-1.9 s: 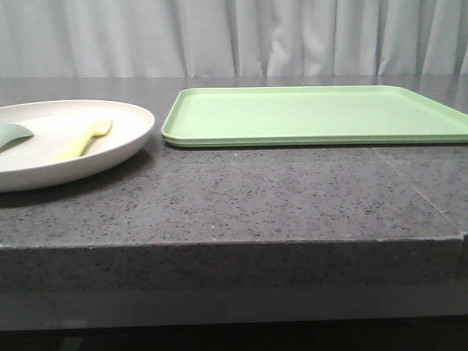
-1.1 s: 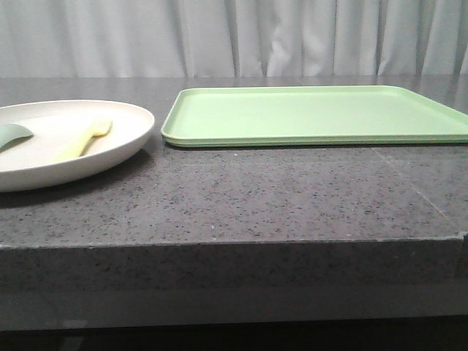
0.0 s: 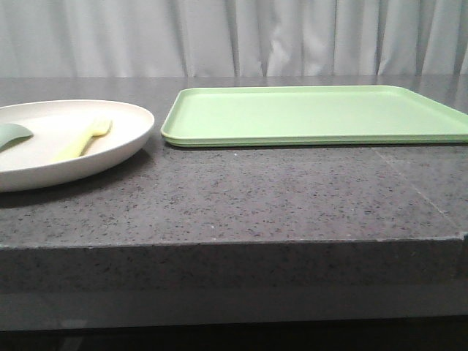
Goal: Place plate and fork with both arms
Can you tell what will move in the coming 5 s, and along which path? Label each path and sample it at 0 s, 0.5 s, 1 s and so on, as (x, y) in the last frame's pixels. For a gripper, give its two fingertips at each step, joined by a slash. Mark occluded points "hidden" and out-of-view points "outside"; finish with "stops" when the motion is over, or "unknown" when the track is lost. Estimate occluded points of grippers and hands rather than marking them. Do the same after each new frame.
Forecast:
cream round plate: (35, 145) (35, 145) (35, 145) (35, 145) (35, 145) (35, 145) (35, 145) (35, 145) (37, 145) (29, 133) (29, 88)
yellow plastic fork: (83, 140) (83, 140) (83, 140) (83, 140) (83, 140) (83, 140) (83, 140) (83, 140) (84, 140) (73, 138) (78, 88)
grey-green spoon: (1, 140) (1, 140) (1, 140) (1, 140) (1, 140) (1, 140) (1, 140) (1, 140) (3, 140) (1, 123) (0, 81)

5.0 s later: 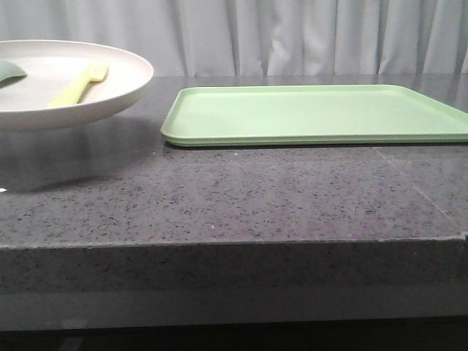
cream round plate: (29, 86) (153, 74) (291, 80) (298, 93) (303, 104) stops
yellow plastic fork: (78, 86) (197, 78) (320, 87) (324, 98) (326, 107) stops
grey-green spoon: (0, 79) (110, 72) (244, 77) (254, 91) (262, 103) stops
robot's left gripper: outside (63, 60)/(65, 59) (202, 66)/(204, 65) (213, 98)/(215, 96) (220, 102)/(227, 98) (212, 91)/(236, 76) (187, 38)/(193, 35) (134, 13)/(134, 13) outside outside outside

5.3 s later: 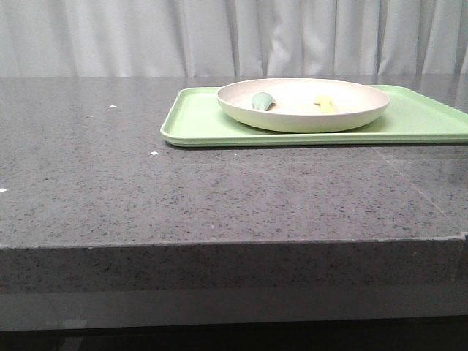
yellow plastic fork: (326, 106) (326, 106) (326, 106) (328, 104) (332, 104) (346, 90) (374, 51) (418, 95) (421, 115) stops
robot's right gripper: outside (392, 29)/(443, 38) (327, 51)/(373, 58) (317, 96)/(360, 102) (331, 99)/(346, 102) (335, 100)/(341, 101) (371, 47)/(378, 48) (411, 91)/(417, 92) (405, 95)/(423, 97) outside outside

